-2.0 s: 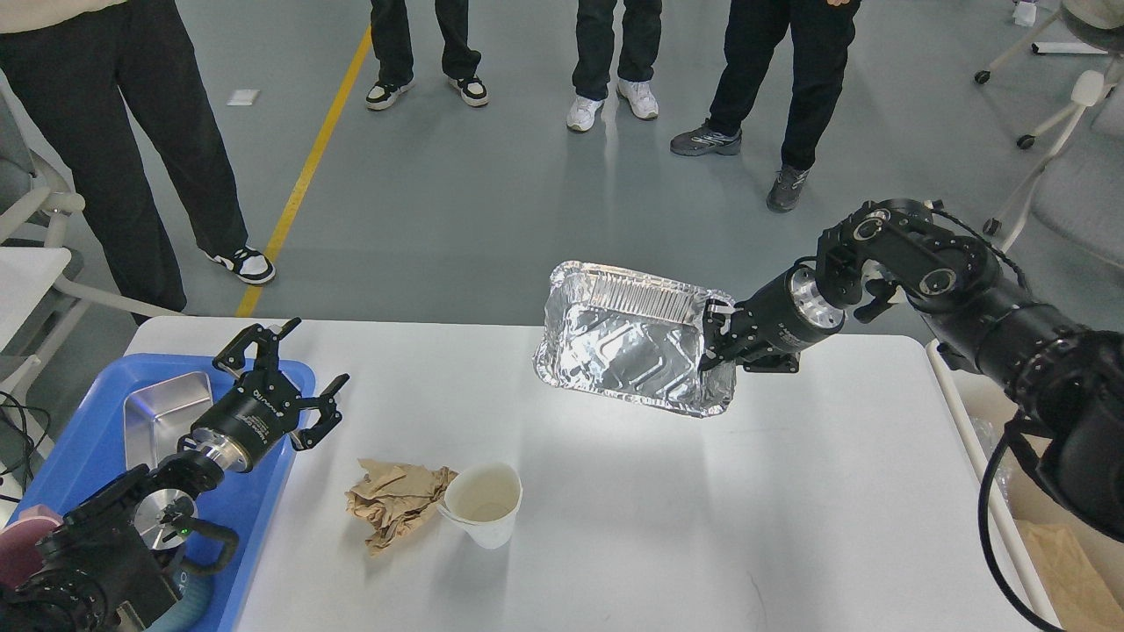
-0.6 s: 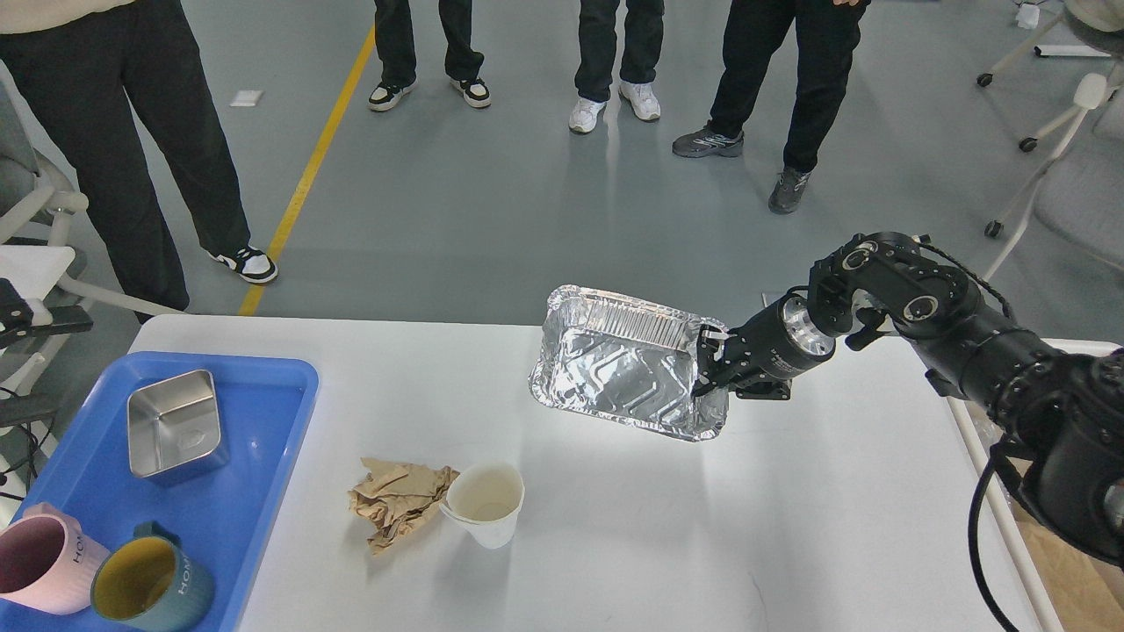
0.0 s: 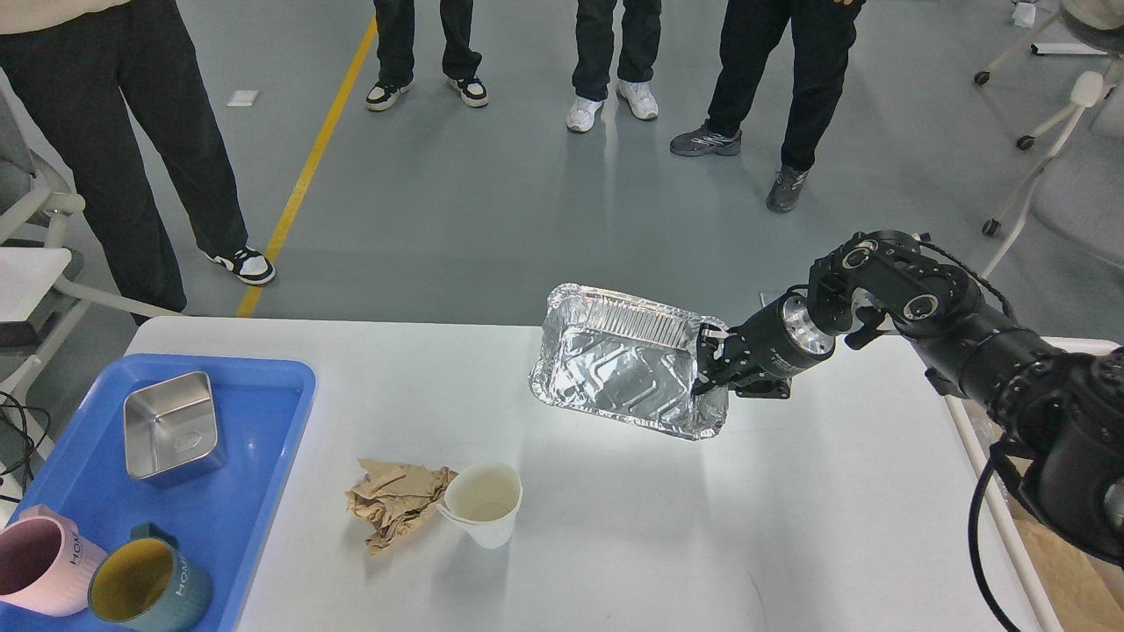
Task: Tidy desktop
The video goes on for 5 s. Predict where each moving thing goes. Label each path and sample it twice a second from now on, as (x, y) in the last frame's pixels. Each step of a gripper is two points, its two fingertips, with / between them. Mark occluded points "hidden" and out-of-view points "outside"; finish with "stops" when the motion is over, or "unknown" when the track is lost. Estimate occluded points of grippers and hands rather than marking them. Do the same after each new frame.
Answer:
white paper cup: (483, 504) (483, 504) (483, 504) (483, 504) (483, 504) (482, 507) (490, 477) (579, 288) (577, 188) (557, 131) (601, 326)
robot's left gripper: (41, 337)/outside (180, 351)/(120, 396) (410, 440)/(346, 441) (475, 468)/(418, 458) (487, 484)/(447, 473) (460, 503)/(458, 503) (460, 508)/(460, 508) (576, 234)/(574, 233) (597, 81)/(595, 81) (534, 118)/(531, 118) (575, 341)/(573, 341)

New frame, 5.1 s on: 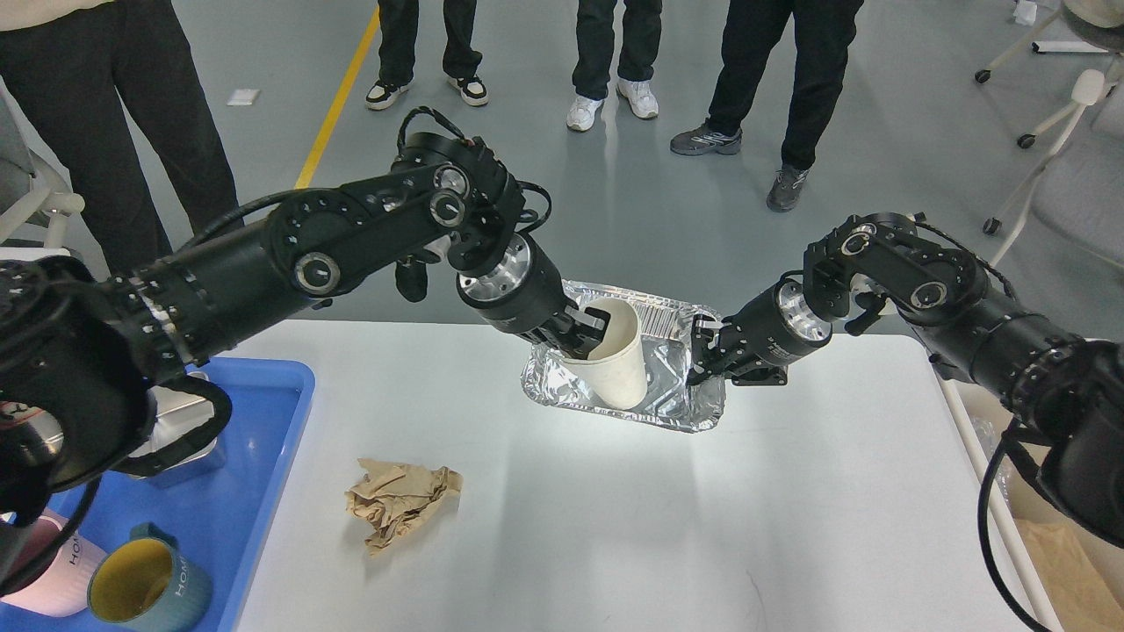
aluminium foil tray: (623, 356) (620, 353) (620, 351) (621, 351) (618, 355) (618, 367) (616, 374) (601, 382) (594, 377) (604, 380) (609, 382)
white paper cup: (608, 353) (648, 351) (662, 358) (682, 367) (683, 371) (682, 382) (680, 388) (666, 396) (659, 391) (669, 393) (674, 397)
robot's left gripper: (586, 350)/(583, 350) (630, 352)/(618, 350) (668, 339)/(597, 335) (718, 213)/(637, 221) (480, 162)/(408, 171) (204, 227)/(160, 270) (82, 289)/(30, 339) (32, 358)/outside (297, 422)/(237, 443) (398, 469)/(338, 475) (430, 489)/(373, 486)
robot's right gripper: (686, 379)/(686, 379) (682, 372)/(682, 372) (681, 371)/(681, 371) (684, 375)/(684, 375) (683, 377)/(683, 377) (680, 390)/(680, 390) (682, 396)/(682, 396) (664, 405)/(664, 405) (656, 399)/(656, 399) (669, 400)/(669, 400) (669, 404)/(669, 404)

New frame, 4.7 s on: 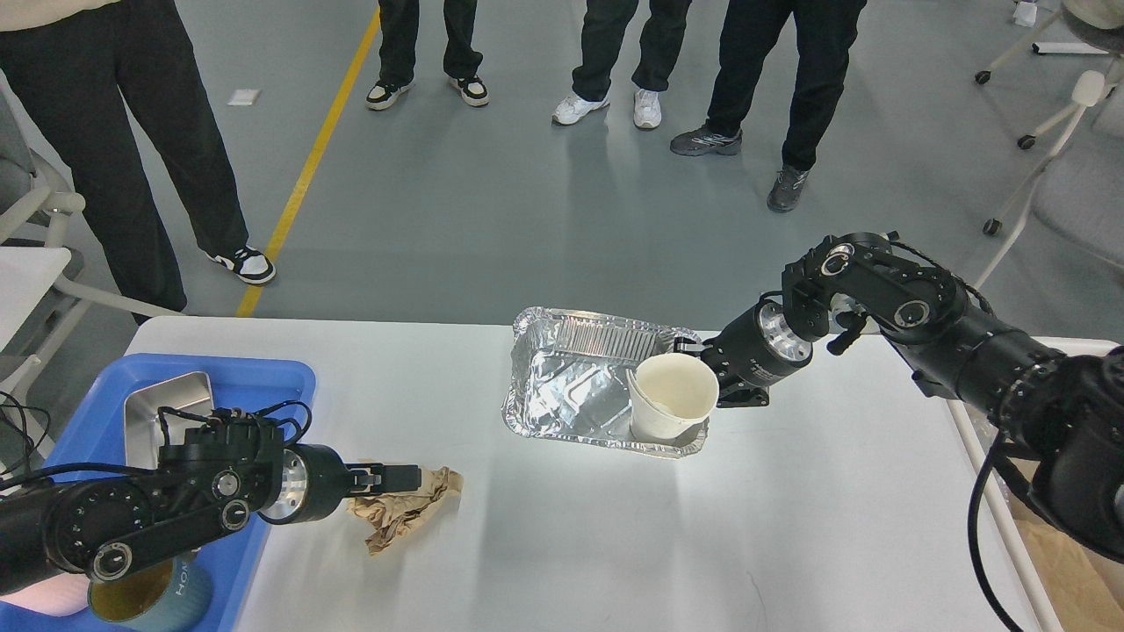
white paper cup: (671, 395) (676, 398) (678, 399) (679, 396) (676, 395) (672, 392) (677, 386) (681, 388) (686, 395) (696, 402) (700, 401)
crumpled brown paper: (400, 502) (410, 502) (406, 502) (361, 457) (312, 272) (346, 139) (523, 259) (609, 331) (618, 352) (625, 375) (630, 371)
robot's left gripper: (415, 472)/(356, 474) (431, 491)/(384, 486) (407, 501)/(404, 501) (402, 504)/(400, 504) (323, 127)/(320, 127) (336, 109)/(333, 109) (569, 294)/(566, 293) (624, 344)/(610, 340) (653, 334)/(586, 321) (654, 325)/(586, 314) (659, 301)/(590, 295)

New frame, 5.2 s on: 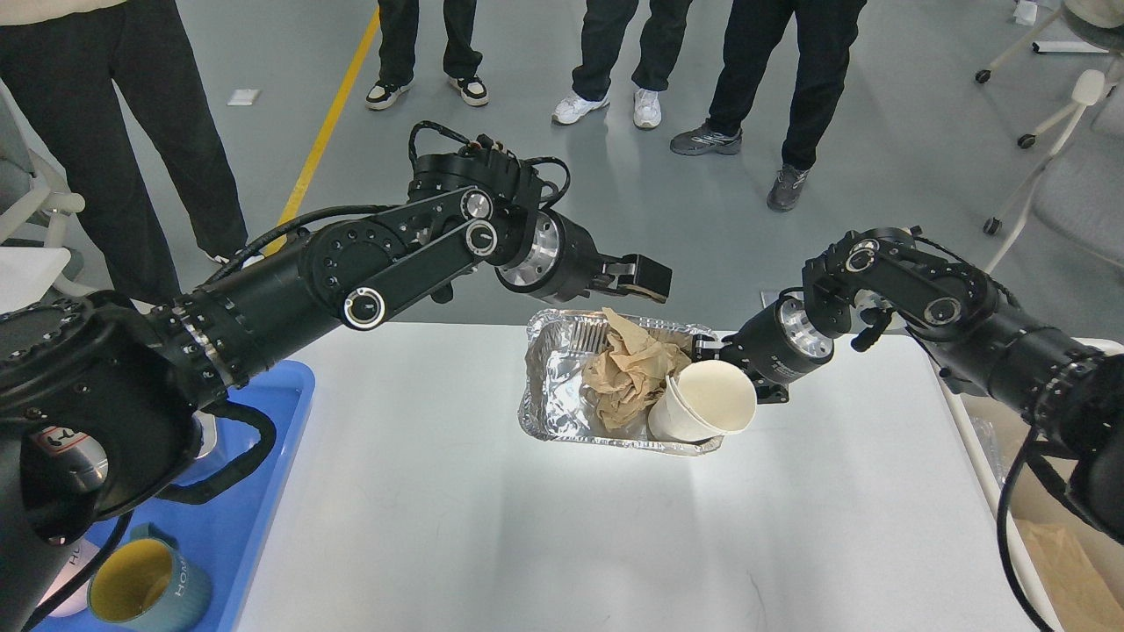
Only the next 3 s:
aluminium foil tray: (620, 381) (712, 335) (915, 278) (1078, 346) (1121, 436) (1088, 508) (1058, 565)
white paper cup: (704, 400) (734, 360) (912, 312) (1062, 376) hidden hidden (1049, 581)
crumpled brown paper: (636, 370) (706, 320) (908, 266) (1088, 339) hidden hidden (1058, 537)
robot's left gripper: (661, 281)/(592, 279) (328, 215)/(356, 282) (315, 255)/(358, 313) (306, 271)/(350, 329) (307, 265)/(354, 318) (324, 260)/(371, 313) (323, 253)/(371, 306)
robot's right gripper: (688, 399)/(688, 399) (751, 376)/(751, 376) (947, 348)/(947, 348) (1093, 428)/(1093, 428) outside outside outside

